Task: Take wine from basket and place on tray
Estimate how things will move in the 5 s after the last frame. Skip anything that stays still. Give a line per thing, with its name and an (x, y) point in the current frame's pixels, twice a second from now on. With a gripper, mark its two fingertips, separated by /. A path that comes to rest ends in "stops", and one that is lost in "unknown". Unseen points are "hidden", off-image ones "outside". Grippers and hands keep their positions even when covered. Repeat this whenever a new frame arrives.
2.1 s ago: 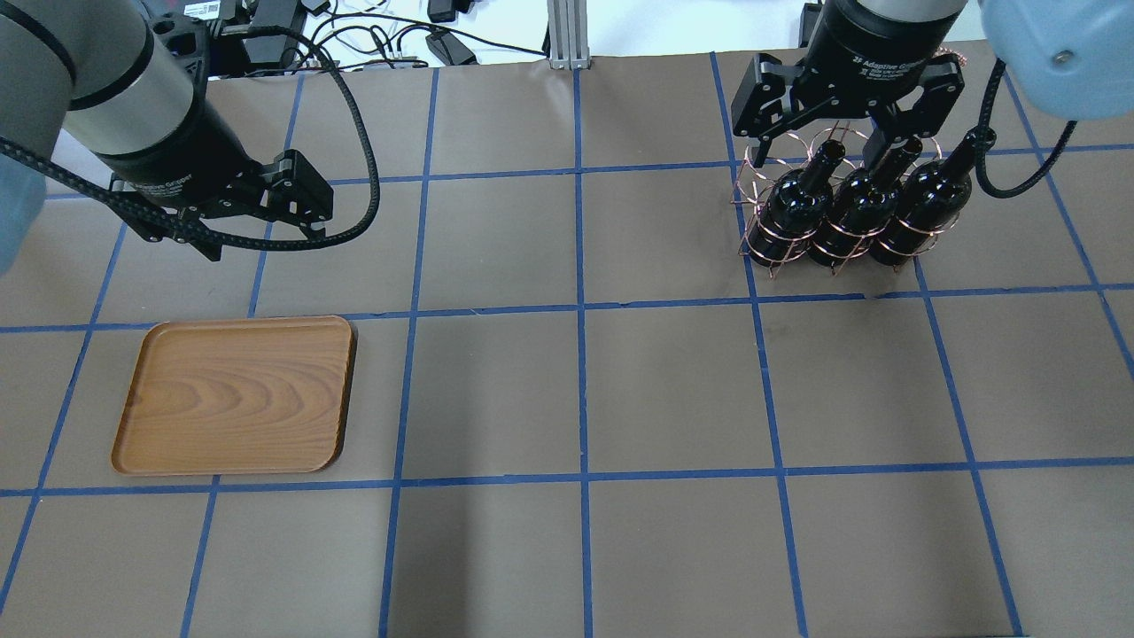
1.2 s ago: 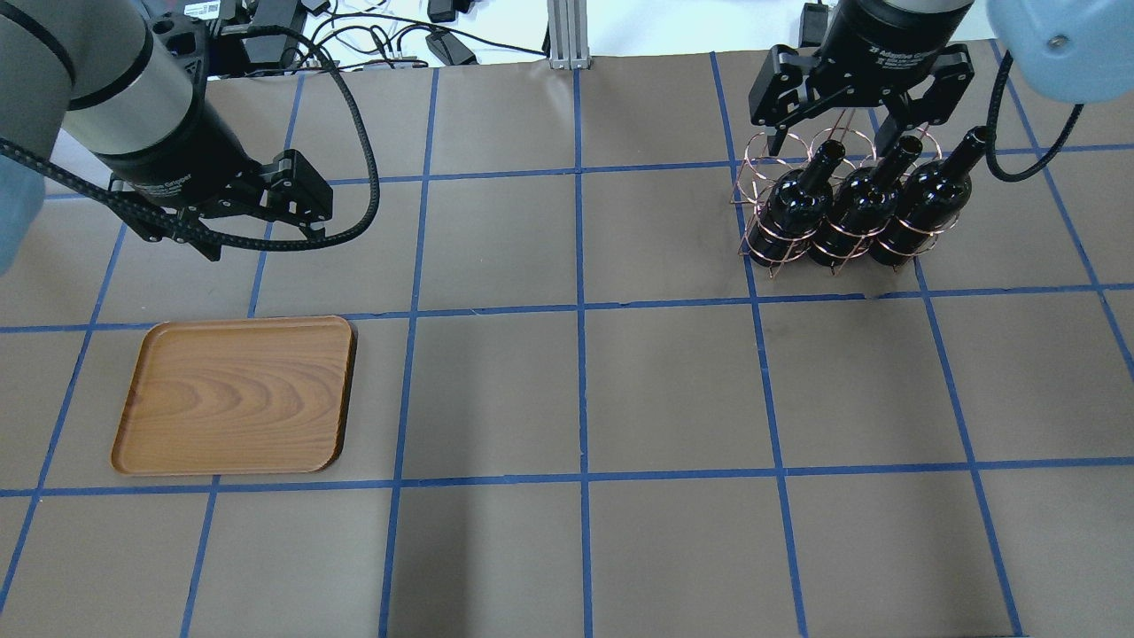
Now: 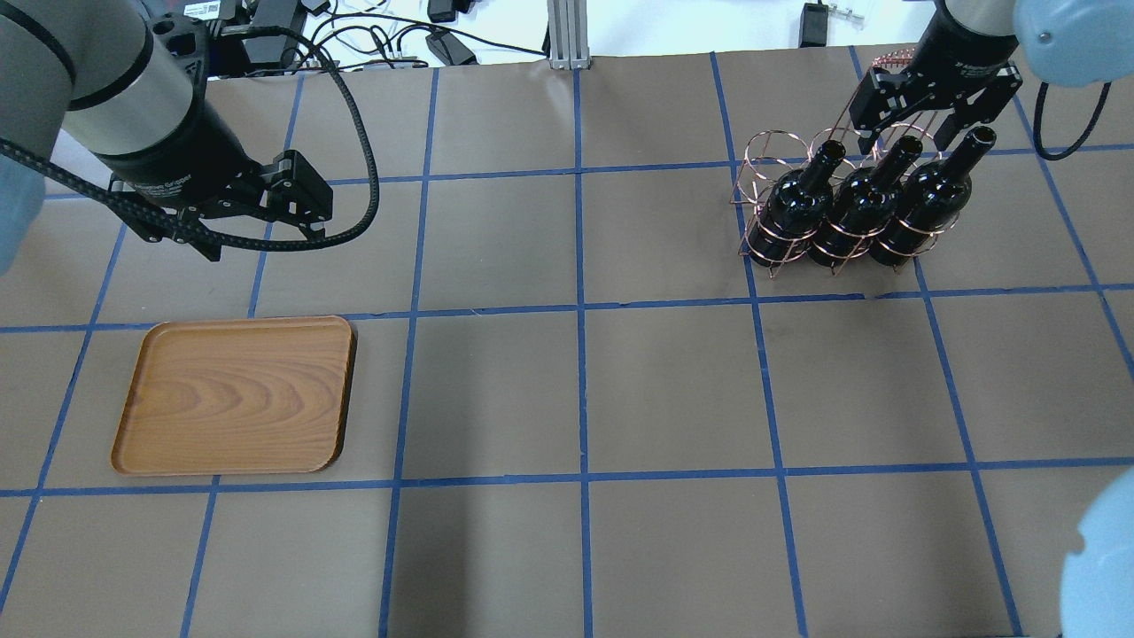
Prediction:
dark wine bottle: (865, 204) (865, 204) (870, 188) (883, 208) (821, 248) (653, 304) (539, 322) (486, 331) stops
robot's left gripper: (222, 252)/(318, 240) (222, 254)/(317, 242) (221, 255)/(316, 243) (220, 253)/(316, 241) (217, 251)/(313, 239) (197, 241)/(293, 229) (172, 235)/(268, 224) (164, 234)/(261, 222) (164, 235)/(260, 222) (166, 235)/(262, 222) (195, 239)/(288, 228)
robot's right gripper: (867, 145)/(939, 141) (871, 167)/(924, 165) (889, 147)/(917, 146) (939, 118)/(973, 117) (850, 215)/(885, 217) (648, 263)/(680, 267) (507, 296)/(535, 304) (463, 309)/(499, 321) (478, 232)/(558, 258) (577, 184)/(664, 197) (695, 149)/(787, 144)

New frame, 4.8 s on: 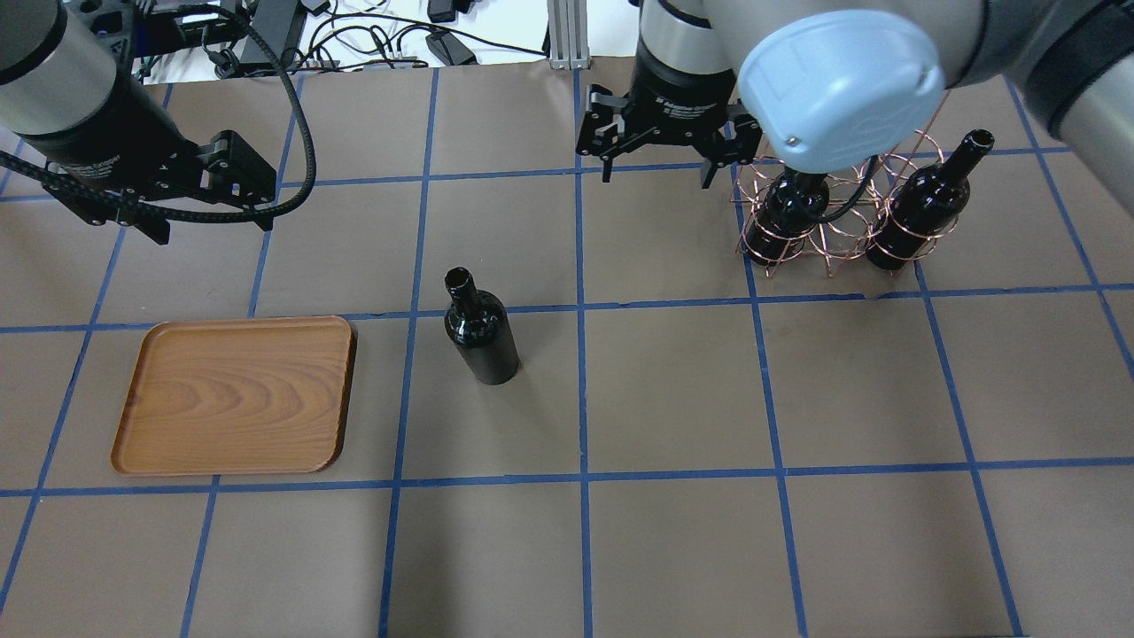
dark wine bottle: (482, 331) (482, 331) (482, 331) (482, 331) (482, 331) (482, 331) (482, 331) (482, 331) (471, 324) (417, 303) (299, 289)
robot's left gripper: (180, 235)/(274, 223) (224, 247)/(315, 240) (293, 238)/(382, 235) (365, 251)/(453, 256) (412, 270)/(495, 276) (426, 292)/(500, 300) (435, 292)/(500, 299) (449, 296)/(488, 301) (454, 296)/(480, 299) (391, 262)/(418, 268) (259, 237)/(285, 245)
robot's right gripper: (652, 162)/(743, 162) (746, 134)/(840, 124) (756, 134)/(853, 123) (757, 145)/(853, 134) stops

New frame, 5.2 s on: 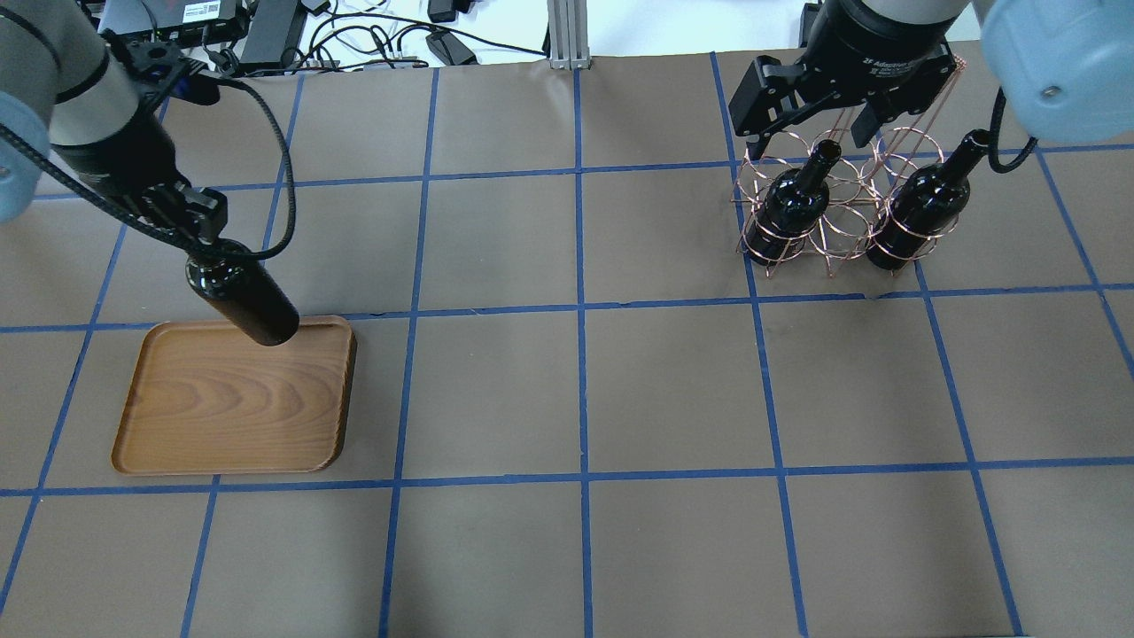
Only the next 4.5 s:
dark wine bottle: (236, 287) (202, 335) (186, 367) stops
robot's left gripper: (189, 241)/(216, 249) (141, 289)/(166, 297) (123, 324)/(146, 330) (124, 324)/(147, 331) (128, 323)/(151, 329) (96, 303)/(159, 315) (39, 254)/(134, 258) (127, 239)/(228, 239) (208, 234)/(306, 235) (216, 234)/(312, 233)

